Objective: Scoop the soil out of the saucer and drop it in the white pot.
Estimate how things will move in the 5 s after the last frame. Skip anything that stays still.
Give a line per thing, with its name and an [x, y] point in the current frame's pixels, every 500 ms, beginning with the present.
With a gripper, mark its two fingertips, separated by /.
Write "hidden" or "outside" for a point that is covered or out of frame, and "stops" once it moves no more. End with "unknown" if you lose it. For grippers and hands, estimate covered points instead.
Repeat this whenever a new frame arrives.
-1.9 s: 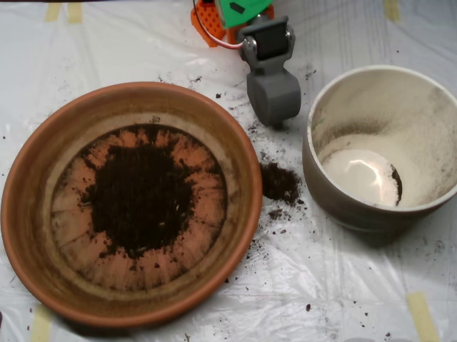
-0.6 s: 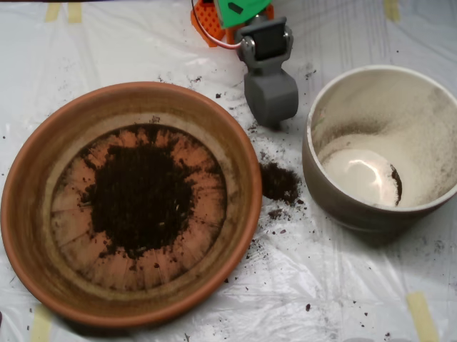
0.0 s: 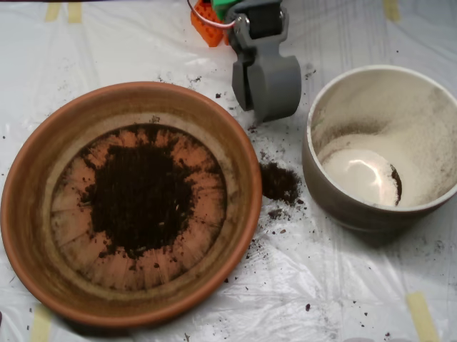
gripper: [268, 112]/[277, 110] [220, 117]/[217, 123] [151, 141]/[122, 155] [133, 155]/[90, 181] [125, 176]/[89, 205] [120, 184]/[118, 185] [111, 183]/[111, 183] [152, 142]/[152, 142] [183, 113]/[183, 113] [295, 104]/[295, 104] [387, 117]/[388, 117]

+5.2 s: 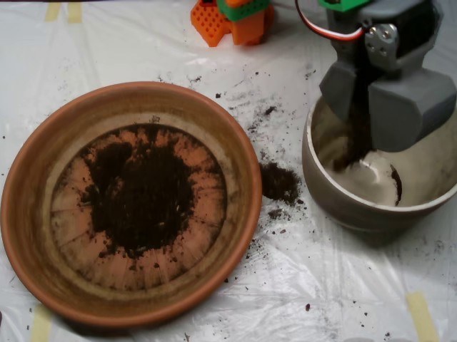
gripper: [386, 129]/[406, 136] [393, 115]/outside [369, 103]/[430, 120] [238, 85]/[227, 88] [164, 130]/[127, 161] [156, 149]/[115, 190] [148, 176]/[110, 224] [146, 185]/[116, 234] [131, 199]/[127, 205] [116, 202]/[115, 202] [159, 146]/[159, 146]

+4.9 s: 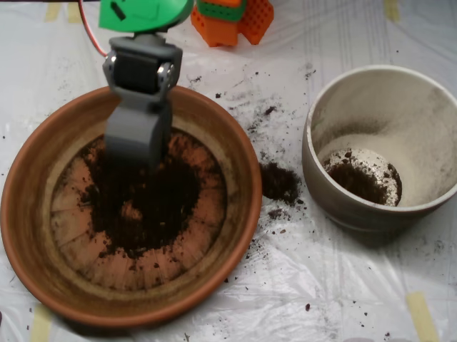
gripper: [140, 158]/[139, 159] [243, 97]/[244, 97] [383, 115]/[385, 116] [399, 128]/[455, 148] [398, 122]/outside [388, 107]/outside [255, 94]/[258, 102] [186, 129]/[163, 164] [177, 154]/[149, 206] [170, 185]/[144, 245] [172, 183]/[156, 234]

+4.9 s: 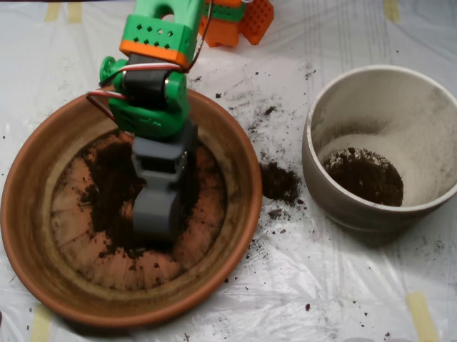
gripper: [174, 178]/[156, 237] [166, 199]/[165, 203] [150, 199]/[150, 200] [206, 135]/[206, 135] [340, 93]/[341, 93] [399, 121]/[452, 141] [392, 115]/outside [356, 105]/[414, 130] [215, 101]/[197, 119] [123, 123]/[68, 148] [121, 148]/[70, 188]

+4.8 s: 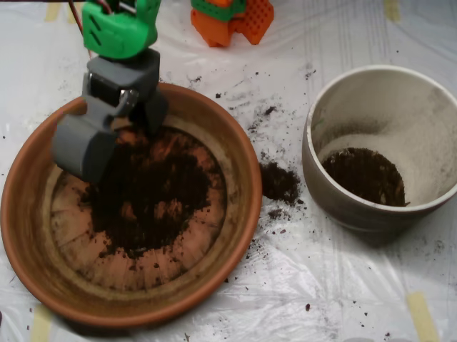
gripper: [125, 141]/[74, 176] [107, 160]/[70, 189] [113, 159]/[112, 160] [133, 154]/[133, 155] [178, 131]/[178, 132] [284, 91]/[284, 91] [382, 114]/[399, 116] [387, 107]/[450, 116] [341, 91]/[386, 89] [197, 115]/[172, 130] [154, 133]/[114, 162]

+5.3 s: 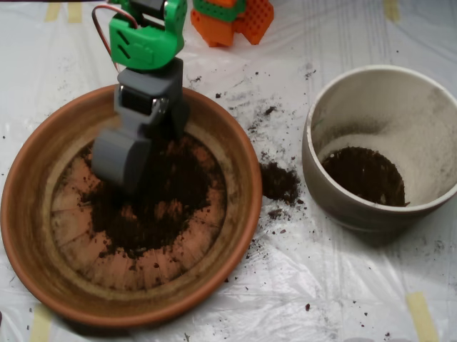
gripper: [151, 147]/[112, 186] [137, 177]/[98, 227] [118, 181]/[75, 230] [113, 184]/[87, 218] [118, 184]/[111, 193] [123, 203]/[122, 204] [136, 176]/[136, 176] [227, 130]/[227, 130] [353, 102]/[354, 101] [406, 94]/outside [372, 103]/[445, 107]

